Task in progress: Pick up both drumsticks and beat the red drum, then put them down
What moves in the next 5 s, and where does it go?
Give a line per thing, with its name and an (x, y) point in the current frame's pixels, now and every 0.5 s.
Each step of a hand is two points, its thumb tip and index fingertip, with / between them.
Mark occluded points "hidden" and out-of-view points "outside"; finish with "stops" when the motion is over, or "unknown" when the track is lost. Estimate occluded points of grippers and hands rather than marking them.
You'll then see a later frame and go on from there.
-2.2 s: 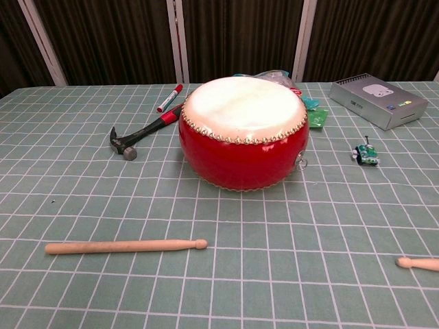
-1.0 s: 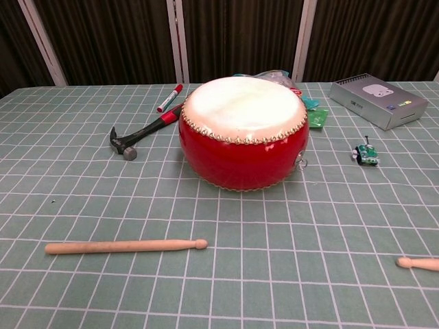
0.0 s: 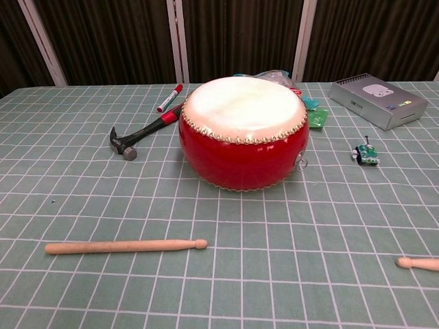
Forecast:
wooden drumstick: (418, 263) (418, 263) (418, 263) (418, 263) (418, 263) (418, 259) (414, 250) (408, 211) (408, 118) (412, 36) (412, 35)

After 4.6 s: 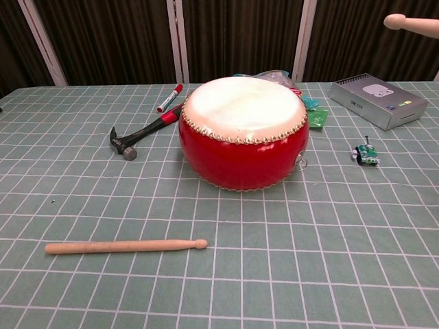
wooden drumstick: (126, 247) (126, 247) (126, 247) (126, 247) (128, 243) (128, 222) (107, 67) hidden hidden hidden hidden
wooden drumstick: (413, 25) (412, 37) (411, 48) (412, 51) (412, 55) (412, 58) (411, 41) (390, 28) (380, 35) (370, 42) (342, 14)
left robot hand: outside (31, 212)/(38, 188) (60, 241)/(68, 220) (72, 254)/(79, 235) (78, 248)/(82, 233) (82, 227)/(84, 215) (52, 99)/(49, 80) outside outside outside outside
right robot hand: outside outside outside outside outside outside outside outside outside (420, 54)/(425, 40) (366, 29)/(374, 15)

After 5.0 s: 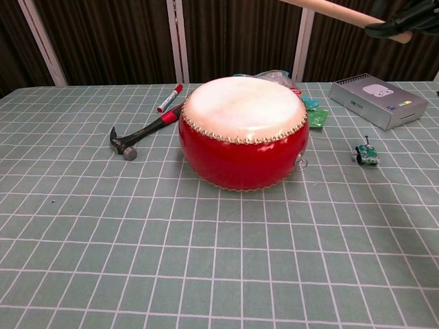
wooden drumstick: hidden hidden hidden hidden hidden (115, 11) (159, 19) (174, 67) (146, 101) (70, 2) hidden
wooden drumstick: (342, 14) (312, 10) (290, 78) (292, 99) (344, 34) (366, 15) (370, 3) (377, 5) (380, 6) (372, 7) (337, 47)
left robot hand: outside outside outside outside outside (71, 33)/(67, 16) (115, 41)/(112, 25) (132, 78)/(130, 64) (110, 114)/(111, 104) (77, 12)/(74, 1) outside
right robot hand: (366, 29)/(374, 15) (331, 23)/(339, 9) (332, 82)/(335, 67) (332, 97)/(332, 83) (392, 38)/(397, 22) (420, 21)/(427, 5) outside outside outside outside outside

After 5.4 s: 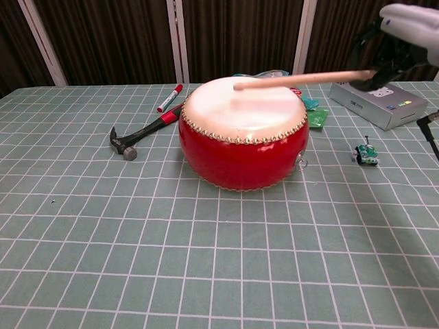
wooden drumstick: hidden hidden (69, 4) (138, 15) (150, 66) (146, 82) (120, 79) (82, 140) (80, 188) (115, 205) (115, 204)
wooden drumstick: (309, 80) (321, 66) (358, 18) (374, 7) (379, 8) (382, 15) (385, 56) (393, 128) (403, 191) (407, 211) (405, 209)
left robot hand: outside outside (73, 14)/(69, 1) (103, 34)/(99, 18) (110, 81)/(109, 68) (105, 96)/(104, 82) (73, 96)/(72, 80) (40, 151)/(40, 137) (40, 192)/(41, 180) (54, 218)/(66, 189) (42, 215)/(73, 155)
right robot hand: (350, 83)/(355, 67) (362, 70)/(366, 54) (415, 25)/(420, 11) outside outside outside outside outside outside outside outside

